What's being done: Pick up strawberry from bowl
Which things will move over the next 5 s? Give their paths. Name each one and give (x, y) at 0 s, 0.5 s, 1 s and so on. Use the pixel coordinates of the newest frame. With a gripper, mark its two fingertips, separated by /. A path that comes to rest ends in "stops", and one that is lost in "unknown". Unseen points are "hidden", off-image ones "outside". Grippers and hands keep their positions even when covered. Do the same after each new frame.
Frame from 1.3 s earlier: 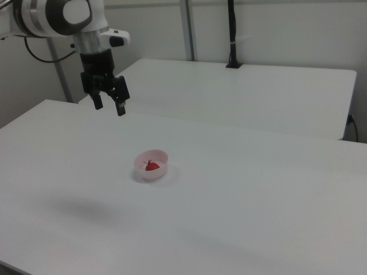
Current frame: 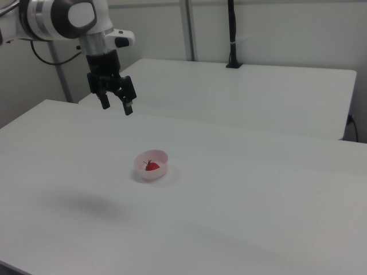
red strawberry: (152, 167) (152, 167) (152, 167) (152, 167) (152, 167) (152, 167) (152, 167) (152, 167) (152, 167) (152, 167) (159, 166)
gripper: (128, 113)/(107, 108) (137, 118)/(117, 113) (141, 125)/(121, 120) (147, 123)/(127, 118) (149, 133)/(134, 128) (148, 145)/(140, 138) (146, 158)/(143, 150) (151, 165)/(150, 156) (151, 169)/(151, 160) (150, 171)/(150, 162) (150, 165)/(149, 159)

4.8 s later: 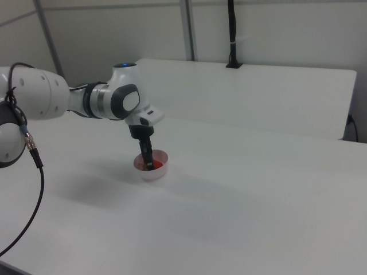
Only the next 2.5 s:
red strawberry: (153, 166) (171, 166) (189, 167) (201, 178) (202, 183) (199, 183)
gripper: (151, 169)/(150, 163) (149, 156)/(145, 151) (187, 166)/(179, 162) (208, 178)/(197, 175) (212, 169)/(191, 164) (167, 125)/(145, 119)

